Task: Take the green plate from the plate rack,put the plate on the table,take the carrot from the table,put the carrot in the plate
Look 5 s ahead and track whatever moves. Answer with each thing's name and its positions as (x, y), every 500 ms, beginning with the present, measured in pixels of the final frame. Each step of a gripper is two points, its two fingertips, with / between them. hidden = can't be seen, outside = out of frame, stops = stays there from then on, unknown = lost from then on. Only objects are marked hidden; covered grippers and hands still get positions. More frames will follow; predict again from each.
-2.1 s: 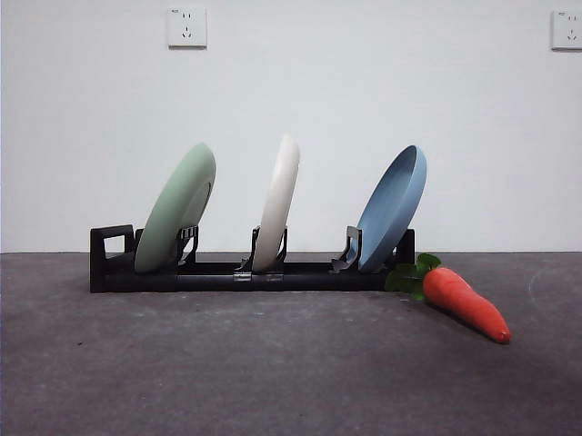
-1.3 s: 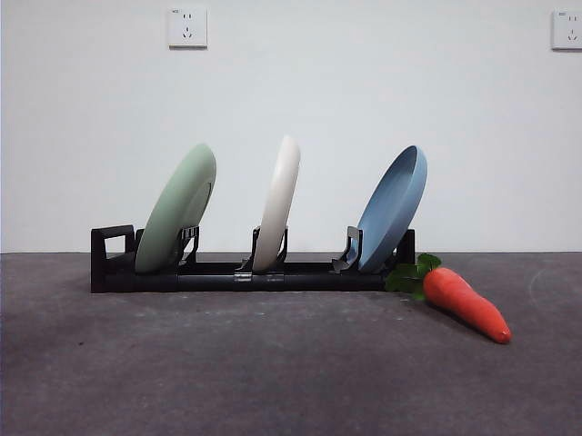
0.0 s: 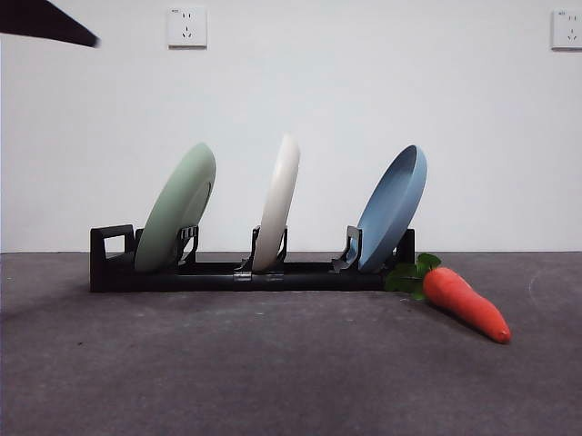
green plate: (176, 207) (176, 207) (177, 207) (179, 185) (171, 85) (160, 62) (232, 231) (263, 315) (264, 322) stops
left gripper: (97, 43)/(123, 0) (176, 157)/(229, 142) (185, 172)/(219, 166) (196, 142)/(204, 144) (193, 55)/(201, 56) outside (259, 226)/(262, 240) (273, 323)/(278, 344) outside outside outside
right gripper: outside outside outside outside outside outside outside outside outside (436, 228)/(513, 249) (423, 298)/(476, 295)

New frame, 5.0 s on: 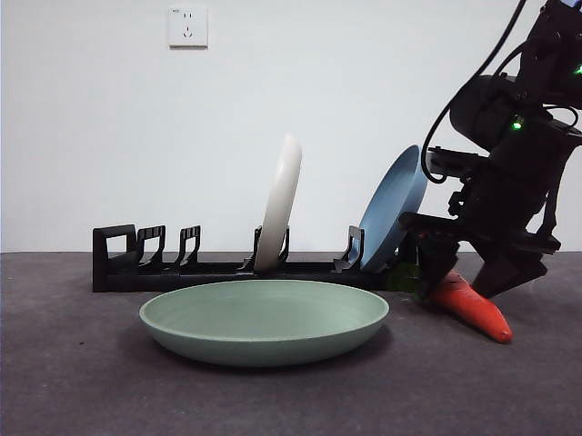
orange carrot with green leaves: (452, 297) (414, 280) (265, 268) (264, 302) stops
right gripper: (422, 299)/(476, 296) (382, 281)/(422, 274) (244, 260)/(285, 258) (244, 281)/(306, 282) (283, 125)/(385, 165) outside outside outside outside outside outside

